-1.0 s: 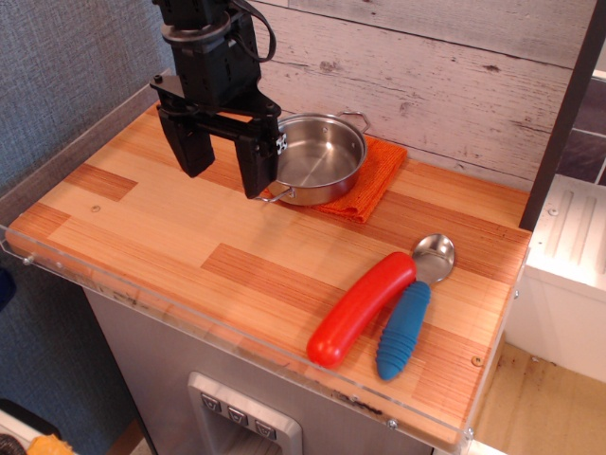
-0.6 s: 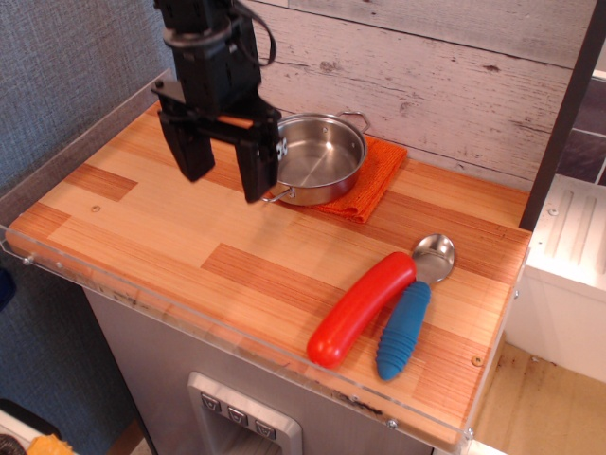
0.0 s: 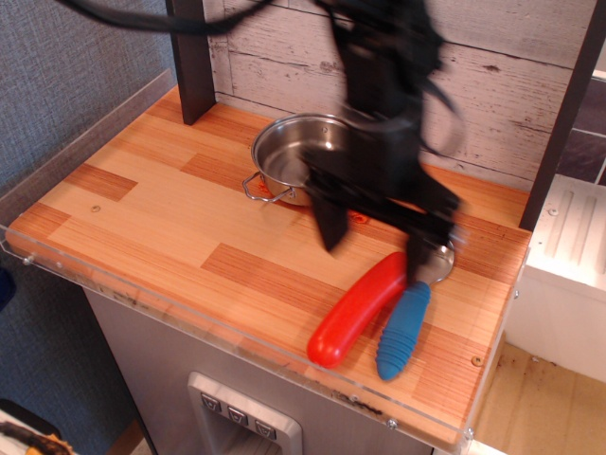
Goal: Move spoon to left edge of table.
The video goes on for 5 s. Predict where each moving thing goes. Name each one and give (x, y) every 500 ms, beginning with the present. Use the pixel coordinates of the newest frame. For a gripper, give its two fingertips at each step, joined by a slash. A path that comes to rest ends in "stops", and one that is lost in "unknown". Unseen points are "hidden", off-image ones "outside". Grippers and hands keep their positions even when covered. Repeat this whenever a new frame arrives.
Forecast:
spoon with blue handle: (414, 305) (417, 303) (425, 303) (437, 308) (410, 260) (309, 178) (194, 146) (124, 139) (112, 174) (115, 182) (116, 186)
black robot gripper: (331, 248)/(414, 285) (384, 295)/(458, 333) (405, 311)/(467, 345) (415, 310)/(455, 334) (395, 257)/(429, 271) (301, 174)/(333, 185) (185, 145)/(210, 156) (112, 140)/(136, 150) (100, 175)/(123, 187) (89, 172)/(125, 184) (82, 171)/(127, 182)

